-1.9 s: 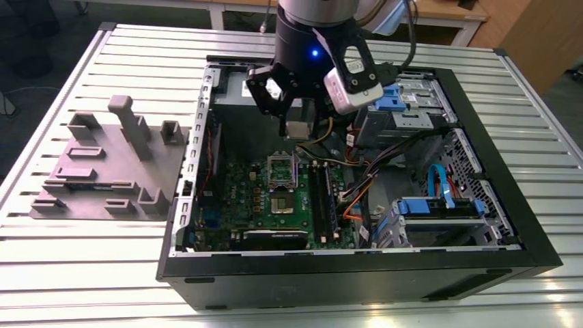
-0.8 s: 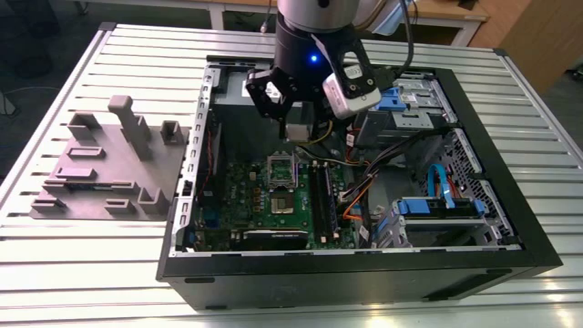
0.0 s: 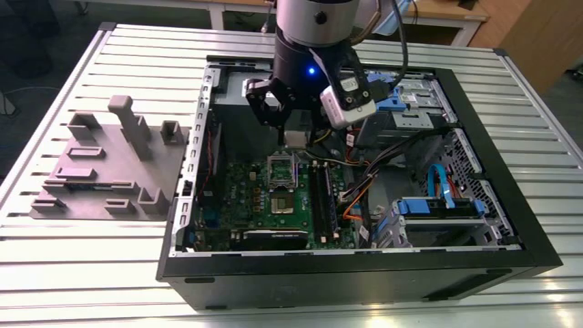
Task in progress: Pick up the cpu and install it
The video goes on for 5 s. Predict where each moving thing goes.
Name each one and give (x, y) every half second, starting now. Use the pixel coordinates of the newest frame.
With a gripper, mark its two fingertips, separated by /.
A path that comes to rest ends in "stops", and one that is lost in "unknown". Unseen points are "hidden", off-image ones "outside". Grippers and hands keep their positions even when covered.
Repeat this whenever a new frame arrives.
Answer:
square silver CPU: (295, 139) (295, 143) (294, 146) (294, 147) (294, 148) (294, 150) (294, 152) (294, 156) (294, 159) (293, 164) (292, 168)
gripper: (311, 144)/(285, 144) (310, 148)/(285, 148) (309, 151)/(285, 151) (309, 152)/(285, 152) (309, 152)/(285, 153) (309, 154)/(284, 154) (309, 157)/(284, 157) (309, 160)/(284, 161) (309, 164)/(284, 164) (308, 169)/(284, 168) (308, 172)/(284, 172)

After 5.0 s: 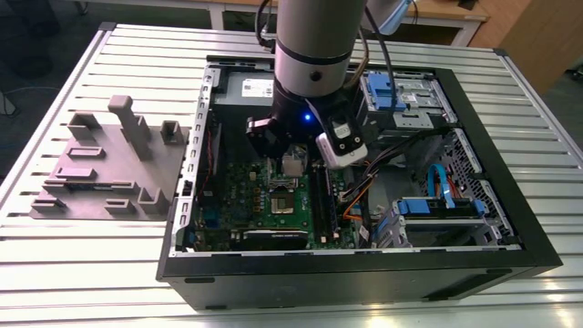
square silver CPU: (292, 168) (292, 169) (292, 169) (292, 170) (292, 172) (291, 175) (291, 178) (291, 179) (291, 180) (290, 184) (289, 187)
gripper: (308, 172)/(284, 172) (308, 174)/(284, 174) (308, 174)/(284, 174) (308, 174)/(284, 174) (307, 176)/(284, 176) (307, 179)/(283, 179) (306, 182)/(283, 182) (306, 183)/(283, 183) (306, 184)/(283, 184) (306, 188)/(283, 188) (305, 191)/(282, 191)

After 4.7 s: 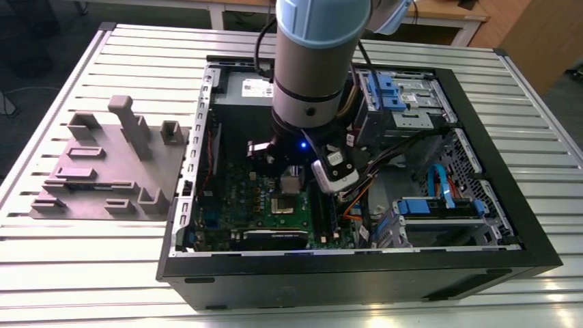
square silver CPU: (290, 185) (288, 188) (287, 191) (286, 192) (286, 193) (286, 194) (285, 195) (284, 196) stops
gripper: (305, 189)/(283, 189) (304, 193)/(282, 193) (302, 196)/(279, 196) (301, 198)/(279, 198) (301, 198)/(279, 198) (301, 198)/(279, 198) (301, 199)/(278, 199) (299, 200)/(277, 201) stops

